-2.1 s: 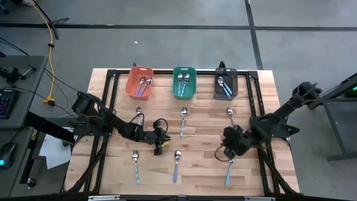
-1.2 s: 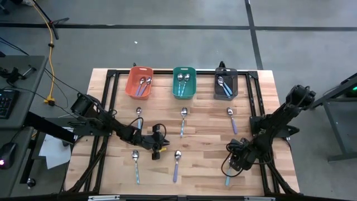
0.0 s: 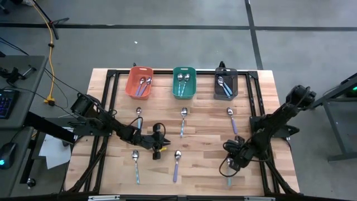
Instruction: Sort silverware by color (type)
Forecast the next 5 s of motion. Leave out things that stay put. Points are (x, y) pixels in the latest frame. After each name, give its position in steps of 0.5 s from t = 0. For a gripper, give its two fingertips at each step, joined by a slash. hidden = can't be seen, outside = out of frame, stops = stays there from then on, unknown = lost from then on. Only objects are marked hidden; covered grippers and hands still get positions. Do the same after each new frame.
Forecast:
blue-handled spoon: (229, 173) hidden hidden (225, 87) stops
robot's left gripper: (170, 143)/(170, 144) (171, 142)/(171, 144) (171, 142)/(171, 143) (171, 142)/(171, 143) (170, 143)/(170, 144) (171, 141)/(171, 142) (171, 140)/(171, 141) (157, 132)/(158, 133) (142, 122)/(145, 125) (141, 122)/(144, 126) (140, 124)/(143, 128)
robot's right gripper: (227, 157)/(227, 157) (221, 129)/(221, 129) (220, 93)/(220, 93) (227, 74)/(227, 74) (226, 78)/(226, 78) (219, 81)/(219, 81) (208, 96)/(208, 96) (209, 108)/(209, 108) stops

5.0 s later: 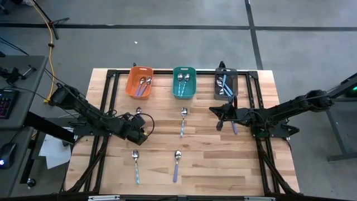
green-handled spoon: (183, 122) (183, 122) (183, 122) (183, 122) (183, 122) (183, 122) (182, 122) (179, 123) (176, 90) (179, 83) (180, 83)
robot's left gripper: (140, 124)/(143, 128) (141, 124)/(144, 128) (161, 132)/(162, 137) (169, 125)/(170, 130) (179, 120)/(181, 125) (183, 116)/(186, 121) (180, 117)/(182, 120) (178, 121)/(178, 122) (178, 91)/(178, 91) (184, 77)/(184, 77) (186, 77)/(186, 77)
robot's right gripper: (209, 108)/(209, 108) (209, 108)/(209, 108) (209, 108)/(209, 108) (209, 108)/(209, 108) (209, 102)/(210, 100) (210, 93)/(213, 89) (210, 93)/(213, 90) stops

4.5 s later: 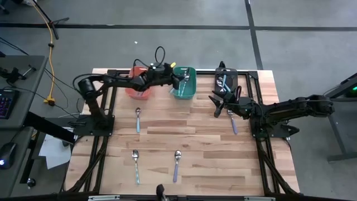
green-handled spoon: (179, 83) (180, 83) (180, 82) (182, 84) (185, 86) stops
robot's left gripper: (184, 77)/(184, 77) (186, 77)/(186, 77) (185, 77)/(185, 77) (184, 77)/(184, 77) (184, 78)/(184, 78) (175, 93)/(175, 93) (159, 112)/(159, 112) (159, 124)/(159, 124) (160, 131)/(160, 131) (168, 150)/(168, 150) (176, 163)/(173, 166)
robot's right gripper: (209, 96)/(212, 92) (209, 96)/(212, 92) (209, 96)/(211, 92) (209, 96)/(211, 92) (209, 96)/(211, 92) (210, 96)/(211, 94) (210, 95)/(210, 95) (207, 104)/(207, 104) (207, 116)/(208, 114) (201, 119)/(202, 115) (201, 120)/(202, 116)

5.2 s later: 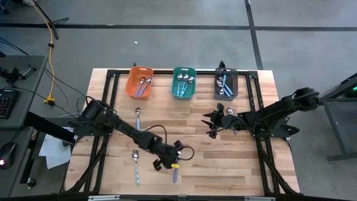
purple-handled spoon: (176, 166) (178, 164) (176, 159) hidden (146, 87) (146, 82) (144, 83) (143, 87) stops
robot's left gripper: (179, 159)/(176, 162) (178, 154)/(176, 156) (172, 150)/(172, 151) (164, 136)/(163, 136) (143, 95)/(143, 95) (139, 85)/(139, 85) (137, 86)/(138, 86) (136, 86)/(138, 88) (141, 78)/(142, 79) (149, 92)/(149, 93) (151, 106)/(151, 107)
robot's right gripper: (201, 120)/(202, 116) (201, 120)/(202, 116) (201, 120)/(203, 116) (202, 121)/(203, 116) (201, 120)/(203, 116) (201, 120)/(202, 116) (201, 120)/(203, 116) (201, 120)/(202, 116) (201, 120)/(203, 116) (201, 120)/(202, 116) (207, 125)/(209, 121)

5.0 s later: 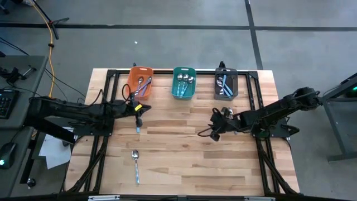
purple-handled spoon: (232, 121) (232, 121) (232, 119) (224, 118) (218, 119) (211, 119) (206, 120) (200, 122) (195, 125) (190, 126) (180, 123)
robot's left gripper: (151, 106)/(151, 107) (150, 110)/(150, 111) (150, 110)/(150, 111) (150, 114)/(150, 114) (151, 117)/(151, 119) (151, 117)/(151, 121) (151, 118)/(151, 121) (151, 116)/(151, 120) (152, 118)/(152, 124) stops
robot's right gripper: (207, 125)/(209, 121) (228, 119)/(231, 117) (229, 118)/(233, 116) (220, 116)/(220, 116) (203, 114)/(203, 114) (205, 122)/(208, 119) (202, 121)/(204, 119) (192, 121)/(192, 121) (191, 124)/(192, 122) (186, 126)/(187, 123) (175, 124)/(175, 124)

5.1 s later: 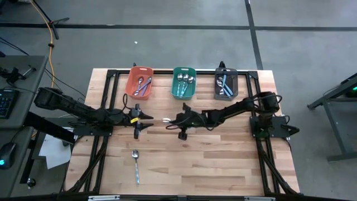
purple-handled spoon: (177, 122) (168, 118) (167, 118) (167, 119) (167, 119) (160, 112) (152, 100) (146, 89) (144, 85) stops
robot's left gripper: (154, 119)/(154, 124) (157, 118)/(156, 124) (168, 117)/(169, 125) (170, 119)/(170, 123) (170, 120)/(170, 122) (169, 114)/(169, 116) (146, 88)/(147, 90) (141, 81)/(142, 82) (139, 86)/(141, 88) (140, 79)/(143, 82) (145, 100)/(146, 102)
robot's right gripper: (172, 123)/(172, 123) (162, 119)/(162, 119) (161, 119)/(161, 119) (161, 119)/(161, 119) (161, 119)/(161, 117) (168, 110)/(170, 105) (191, 106)/(191, 106) (196, 115)/(196, 115) stops

